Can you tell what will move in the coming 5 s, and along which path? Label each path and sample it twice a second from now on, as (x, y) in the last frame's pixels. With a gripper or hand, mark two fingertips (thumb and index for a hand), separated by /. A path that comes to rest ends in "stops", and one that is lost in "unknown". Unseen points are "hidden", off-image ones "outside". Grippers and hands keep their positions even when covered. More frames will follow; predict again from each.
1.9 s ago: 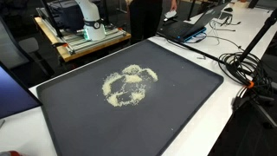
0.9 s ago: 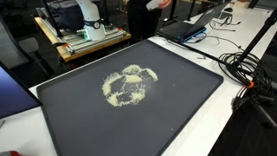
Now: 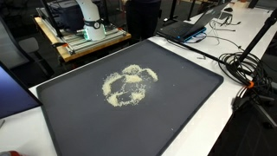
white scraper with markers: hidden hidden hidden hidden hidden (139, 2) (139, 5) (146, 21) (145, 49) (154, 53) (166, 46)
human hand: outside outside outside (159, 6)/(161, 10) (163, 8)/(164, 12) (166, 10)/(167, 14) (160, 9)/(159, 12) (160, 8)/(160, 11) outside outside outside
gripper: outside outside outside outside outside (133, 6)/(134, 6) (133, 5)/(133, 5) (140, 25)/(140, 25) (139, 50)/(139, 50) (148, 54)/(148, 54) (160, 48)/(160, 48)

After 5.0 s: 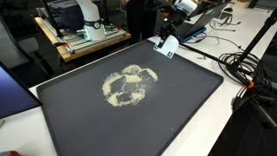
white scraper with markers: (166, 46) (172, 43) (173, 44) (172, 44) (166, 41) (154, 44) (142, 47) (128, 52) (122, 55) (122, 57) (120, 60)
gripper: (160, 48)/(160, 48) (165, 45)/(166, 45) (167, 46)/(167, 46) (167, 46)/(167, 46) (160, 44)/(160, 44) (150, 42)/(150, 42) (136, 47)/(137, 47) (122, 52)/(122, 52) (117, 54)/(118, 54) (118, 58)/(119, 58) (119, 61)/(120, 61)

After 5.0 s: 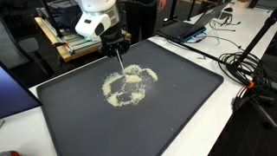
white scraper with markers: (120, 60) (114, 70) (112, 74) (106, 79) (96, 82) (90, 86) (87, 90) (90, 86) (94, 82) (94, 79) (100, 71)
gripper: (119, 61)/(120, 61) (116, 66)/(117, 66) (114, 71)/(115, 71) (111, 74)/(112, 74) (103, 78)/(103, 78) (98, 82)/(99, 82) (96, 87)/(96, 86) (97, 83)/(98, 83) (101, 78)/(101, 78) (100, 77)/(101, 76) (106, 72)/(106, 71)

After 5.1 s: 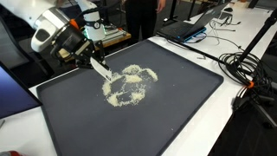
white scraper with markers: (101, 69) (101, 67) (95, 73) (102, 77) (108, 84) (106, 90) (108, 92) (110, 92) (112, 94) (112, 99) (113, 97)
gripper: (107, 71)/(107, 70) (104, 72)/(104, 71) (89, 81)/(90, 81) (97, 82)/(98, 81) (103, 89)/(104, 89) (101, 94)/(102, 94) (102, 95)/(102, 95) (104, 95)/(105, 95) (107, 97)/(107, 97) (107, 102)/(107, 101) (107, 101)/(107, 101)

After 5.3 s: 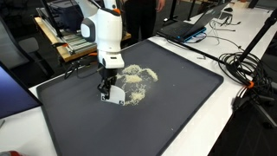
white scraper with markers: (113, 95) (118, 84) (122, 73) (124, 66) (126, 56) (127, 45) (130, 35) (139, 30) (141, 30) (147, 30) (152, 31)
gripper: (108, 98)/(108, 98) (113, 88)/(113, 88) (119, 77)/(119, 77) (120, 71)/(120, 71) (116, 66)/(117, 66) (117, 54)/(117, 54) (126, 41)/(126, 41) (136, 36)/(136, 36) (135, 36)/(135, 36) (143, 34)/(143, 34) (149, 36)/(149, 36)

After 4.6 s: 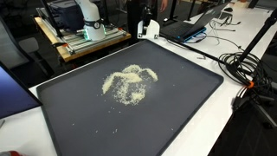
white scraper with markers: (148, 29) (153, 32) (153, 34) (151, 33) (149, 33) (153, 32) (161, 33) (162, 39) (155, 48) (144, 54) (133, 59)
gripper: (144, 34)/(144, 34) (150, 36)/(150, 36) (150, 37)/(150, 37) (148, 36)/(148, 36) (146, 35)/(146, 35) (149, 35)/(149, 35) (157, 37)/(157, 37) (158, 44)/(158, 44) (150, 53)/(150, 53) (135, 59)/(135, 59) (127, 61)/(127, 61)

